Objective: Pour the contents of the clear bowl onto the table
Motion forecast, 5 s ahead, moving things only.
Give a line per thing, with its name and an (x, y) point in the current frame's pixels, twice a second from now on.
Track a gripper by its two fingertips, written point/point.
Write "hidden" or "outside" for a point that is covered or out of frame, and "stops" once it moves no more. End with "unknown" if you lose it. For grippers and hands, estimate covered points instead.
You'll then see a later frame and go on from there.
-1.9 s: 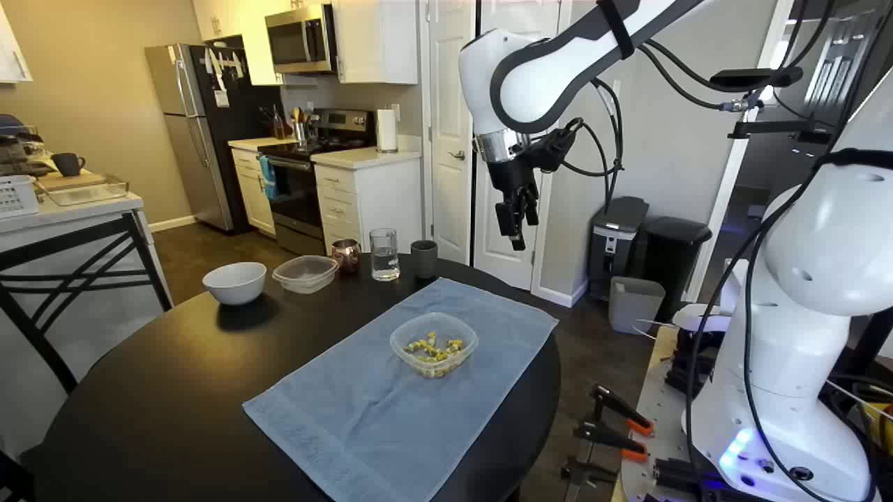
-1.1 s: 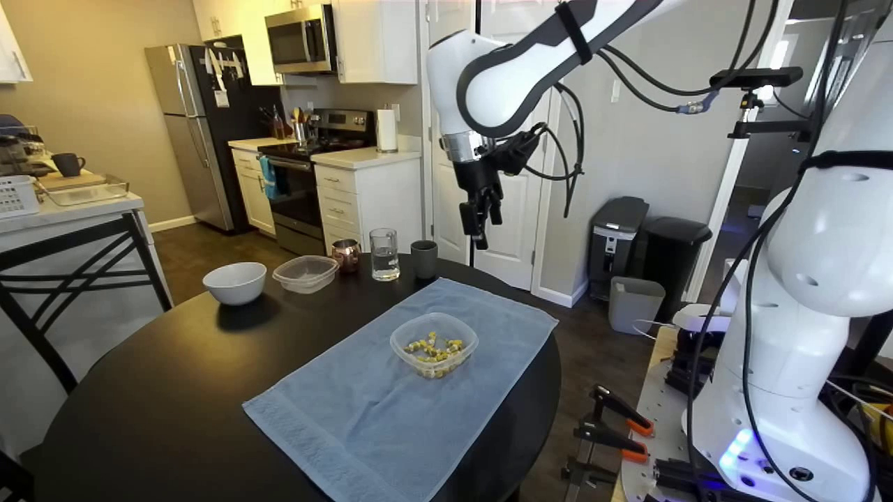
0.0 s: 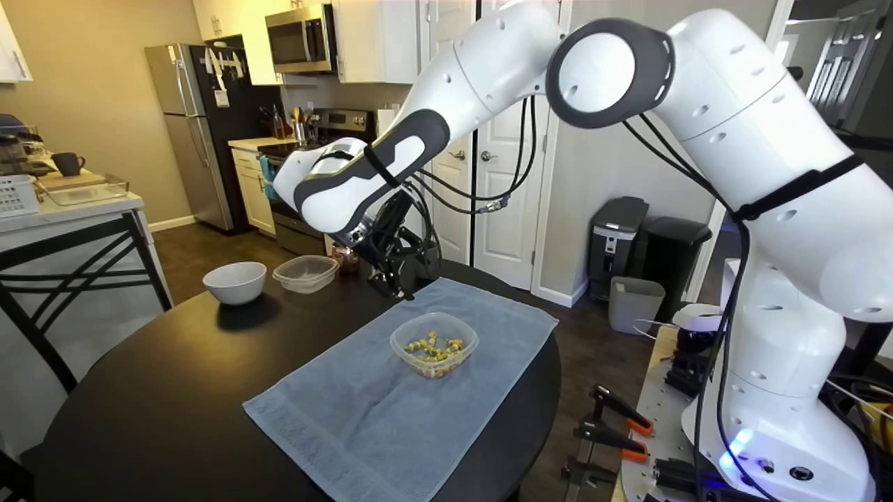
clear plastic bowl: (434, 344) (434, 344) (434, 344) (434, 344) (434, 344) (434, 344) (434, 344) (432, 344) (429, 344) (420, 337) (402, 319)
yellow wrapped candies: (434, 351) (434, 351) (434, 351) (434, 351) (434, 351) (434, 351) (434, 351) (433, 351) (429, 352) (418, 345) (400, 332)
gripper: (428, 264)/(412, 296) (430, 280)/(407, 312) (402, 277)/(381, 310) (388, 282)/(374, 319) (397, 300)/(386, 338) (398, 316)/(386, 356) (408, 329)/(392, 367) (409, 344)/(396, 368) (406, 362)/(403, 368) (398, 353)/(397, 355) (378, 328)/(376, 330)

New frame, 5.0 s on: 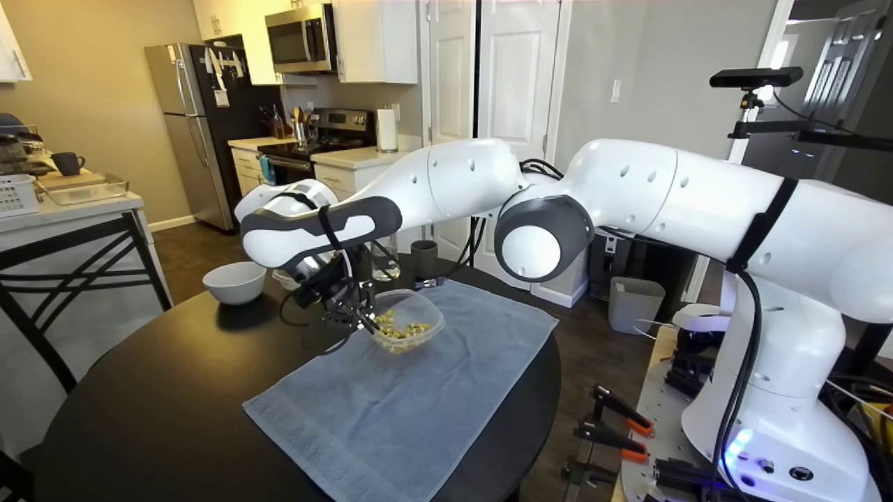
clear plastic bowl: (402, 319) (370, 324) (325, 329) (303, 330) (280, 330) (259, 331) (253, 329) (224, 310) (208, 302) (232, 310) (256, 319)
yellow wrapped candies: (400, 332) (370, 335) (326, 340) (309, 342) (291, 344) (275, 346) (271, 345) (264, 350) (267, 357) (272, 358) (276, 359)
gripper: (378, 328)/(376, 330) (343, 322)/(340, 323) (301, 317)/(297, 317) (250, 299)/(246, 298) (235, 296)/(231, 295) (243, 311)/(240, 310) (240, 311)/(237, 311) (217, 290)/(214, 288) (205, 288)/(203, 287) (212, 304)/(209, 303) (249, 308)/(246, 308)

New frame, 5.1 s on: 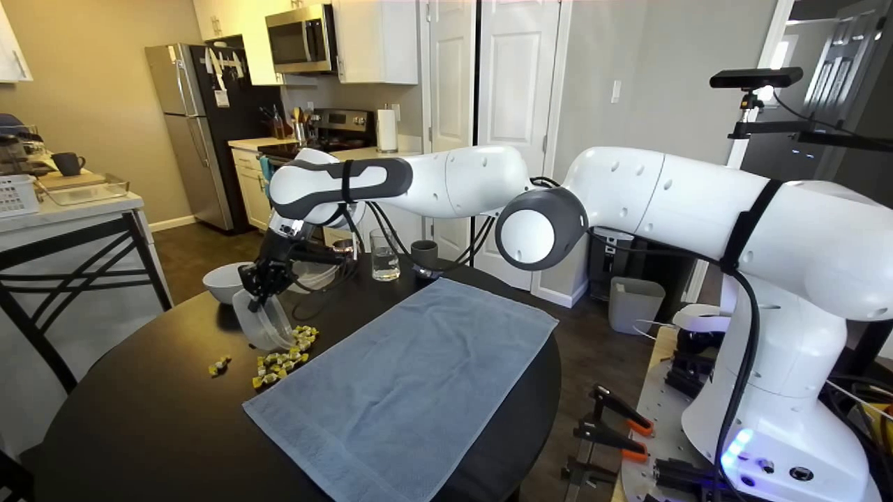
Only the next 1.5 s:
clear plastic bowl: (262, 321) (293, 329) (312, 329) (322, 325)
gripper: (257, 310)/(254, 310) (282, 320)/(279, 321) (299, 323)/(296, 325) (307, 313)/(304, 314)

